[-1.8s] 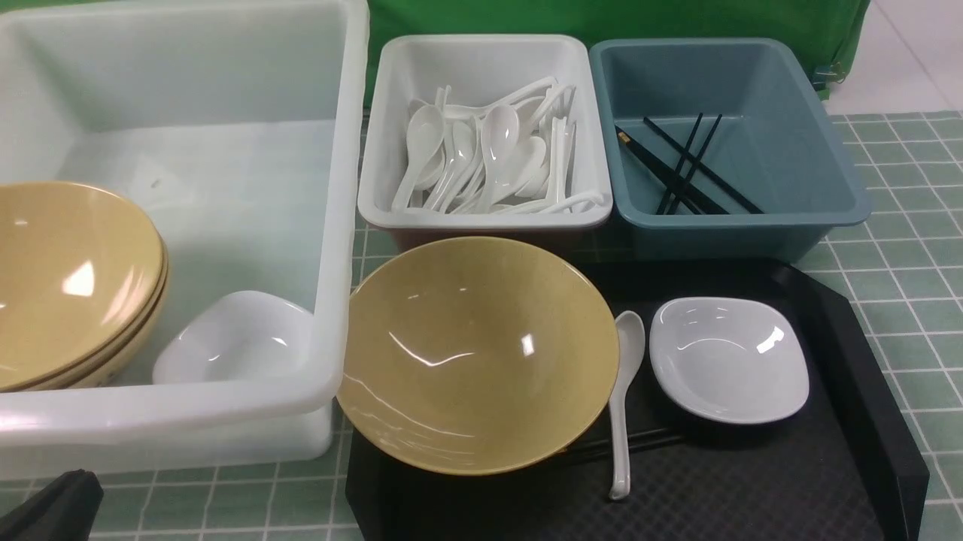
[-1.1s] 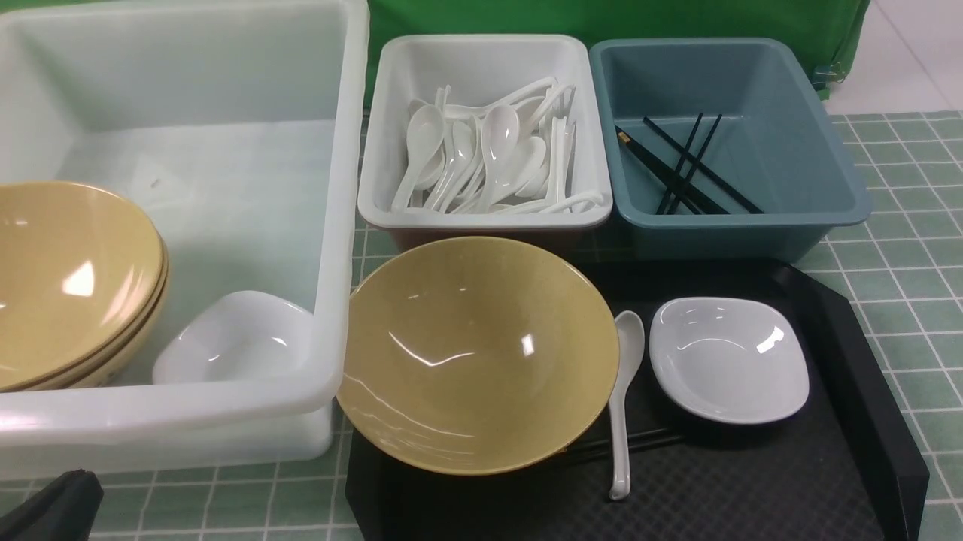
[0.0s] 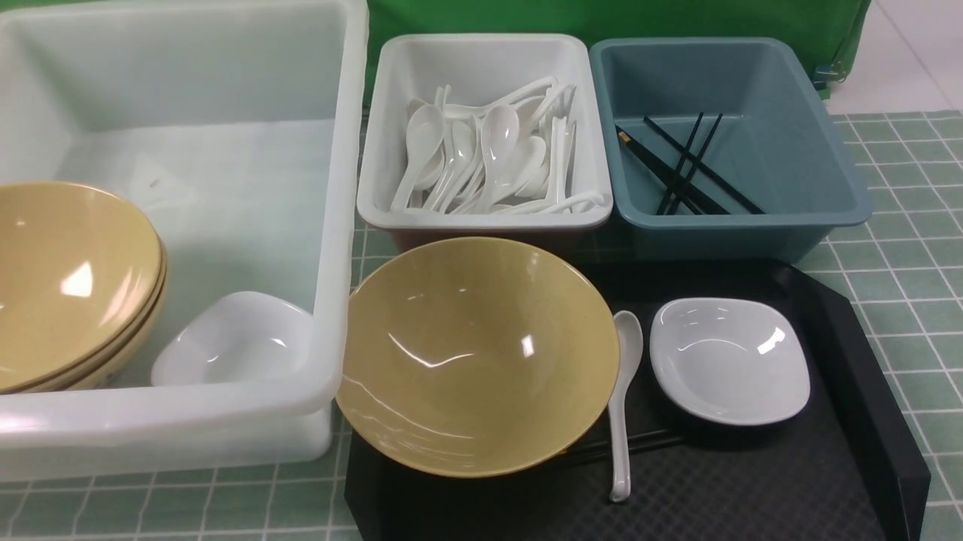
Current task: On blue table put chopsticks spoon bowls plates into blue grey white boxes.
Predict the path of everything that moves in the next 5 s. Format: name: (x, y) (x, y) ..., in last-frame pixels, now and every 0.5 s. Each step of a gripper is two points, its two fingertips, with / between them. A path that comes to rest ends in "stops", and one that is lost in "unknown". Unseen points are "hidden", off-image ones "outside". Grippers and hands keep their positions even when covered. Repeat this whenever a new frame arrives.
large yellow bowl: (477, 355) (477, 355) (477, 355) (495, 369) (553, 406) (556, 403) (560, 401) (564, 353) (376, 136) (79, 163) (34, 256)
black chopstick with gold band: (650, 434) (650, 434) (650, 434) (650, 434) hidden hidden hidden hidden (668, 455) stops
black chopstick with gold band: (644, 443) (644, 443) (644, 443) (644, 443) hidden hidden (665, 467) hidden (665, 467) stops
robot's left gripper: outside (39, 152)/(39, 152) (465, 318)/(465, 318) (539, 430)/(539, 430) (655, 465)/(656, 466) (462, 288)/(496, 312) (450, 345)/(482, 371) (478, 298)/(481, 300) outside outside outside
robot's right gripper: outside outside (921, 478)/(927, 474) (903, 482)/(909, 478) (903, 471)/(909, 467) stops

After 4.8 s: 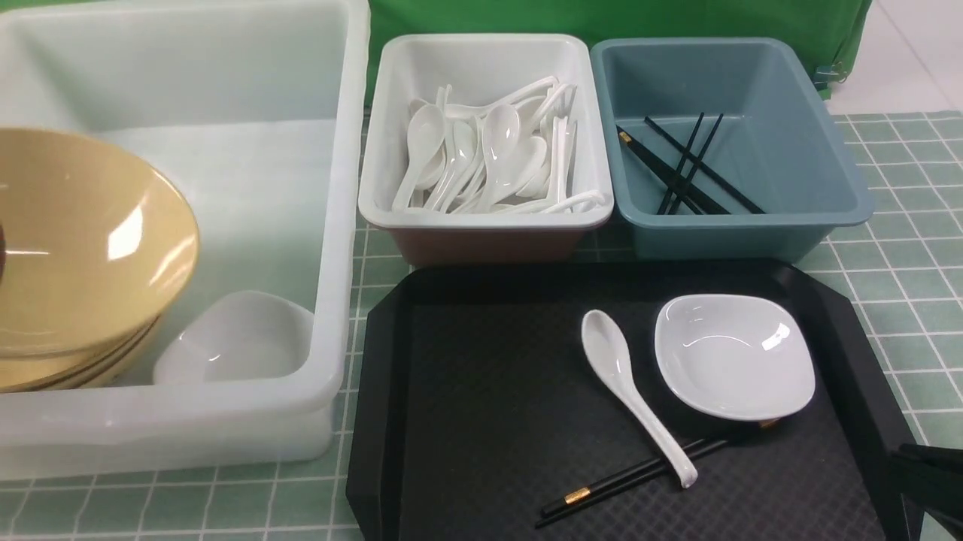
large yellow bowl: (45, 243) (18, 275) stops
white soup spoon: (629, 388) (624, 389) (629, 388) (614, 393) (619, 391) (615, 392) (613, 394) (628, 388) (626, 389) (627, 382) (612, 282)
robot's left gripper: outside outside outside (181, 275)/(181, 275) (106, 374)/(107, 374) outside outside outside stops
robot's right gripper: (900, 471)/(913, 462) (900, 457)/(915, 447) (897, 459)/(916, 446) (851, 466)/(898, 437) (693, 458)/(738, 433) (638, 451)/(682, 431) (614, 373)/(617, 371) (511, 116)/(519, 113) (608, 336)/(653, 299) (614, 409)/(643, 386) (617, 348)/(633, 335)

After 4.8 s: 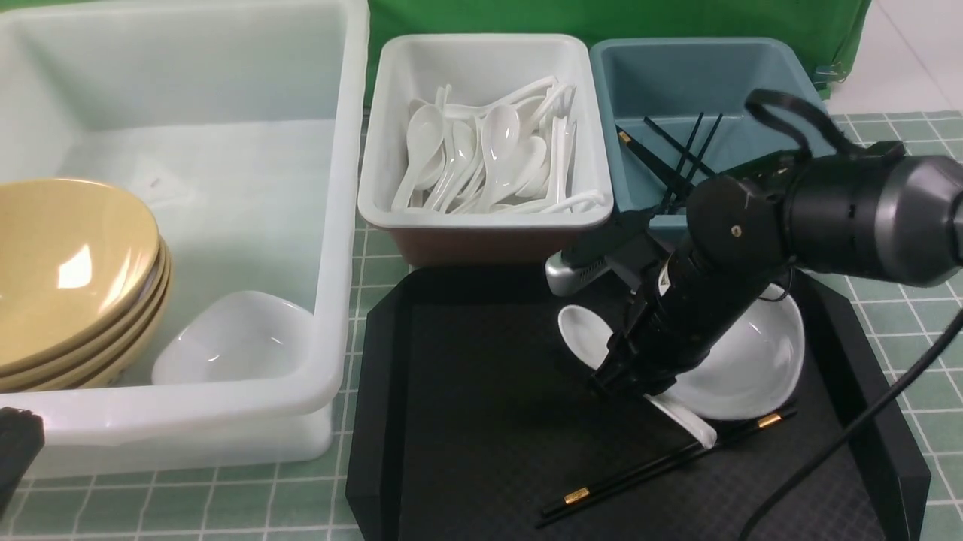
white soup spoon: (627, 371) (588, 149) (512, 121) (472, 162) (472, 162) (472, 162) hidden (472, 162) stops
small white dish: (727, 350) (733, 348) (736, 347) (736, 347) (727, 348) (710, 305) (447, 255) (245, 252) (237, 326) (238, 344) (238, 344)
black chopstick with gold band: (668, 455) (668, 455) (668, 455) (668, 455) (668, 455) (668, 455) (668, 455) (668, 455) (668, 455) (666, 454) (651, 436)
black chopstick with gold band: (665, 467) (665, 467) (665, 467) (665, 467) (665, 467) (665, 467) (665, 467) (665, 467) (665, 467) (663, 465) (650, 444)
robot's right gripper: (614, 391)/(631, 379) (594, 234)/(612, 221) (502, 101)/(541, 87) (756, 200)/(810, 177) (755, 350)/(801, 333) (782, 302)/(790, 300) (507, 182)/(515, 180) (319, 223)/(332, 214) (373, 180)/(412, 130) (719, 428)/(722, 382) (703, 457)/(702, 436)

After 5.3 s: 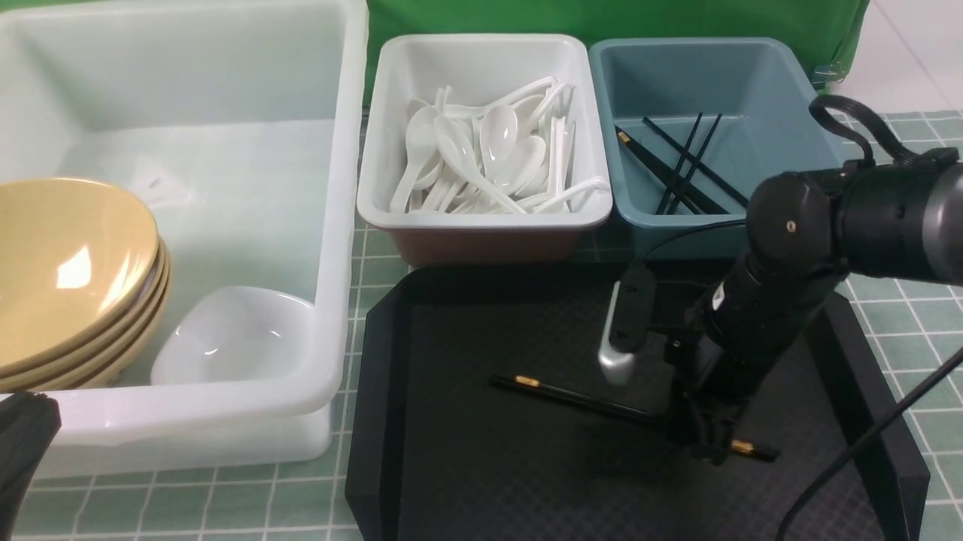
black chopstick with gold band: (632, 413) (595, 333) (574, 351) (553, 375) (548, 382) (548, 382) (548, 382) (548, 382) (548, 382) (548, 382) (546, 390)
black chopstick with gold band: (635, 418) (625, 349) (615, 324) (605, 303) (598, 314) (594, 329) (604, 297) (634, 203) (663, 108) (707, 131) (731, 160)
robot's right gripper: (667, 444)/(669, 430) (651, 378)/(654, 365) (688, 173)/(691, 169) (664, 324)/(680, 296) (662, 328)/(670, 314) (660, 300)/(662, 297) (630, 357)/(638, 327) (635, 354)/(636, 347) (657, 125)/(662, 117) (645, 229)/(673, 206) (488, 379)/(505, 346)

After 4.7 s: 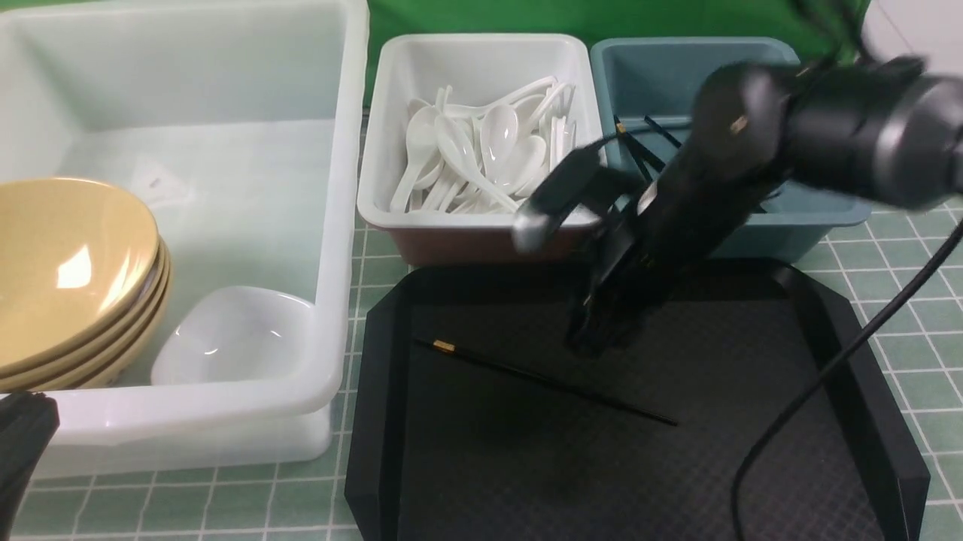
black chopstick with gold band: (548, 382) (544, 398) (627, 247) (702, 95) (696, 150) (698, 165) stops
robot's right gripper: (573, 350)/(594, 322) (475, 389)/(485, 368) (539, 114)/(545, 106) (683, 95)/(712, 85) outside (890, 390)/(895, 388) (954, 457)/(960, 455) outside outside stops

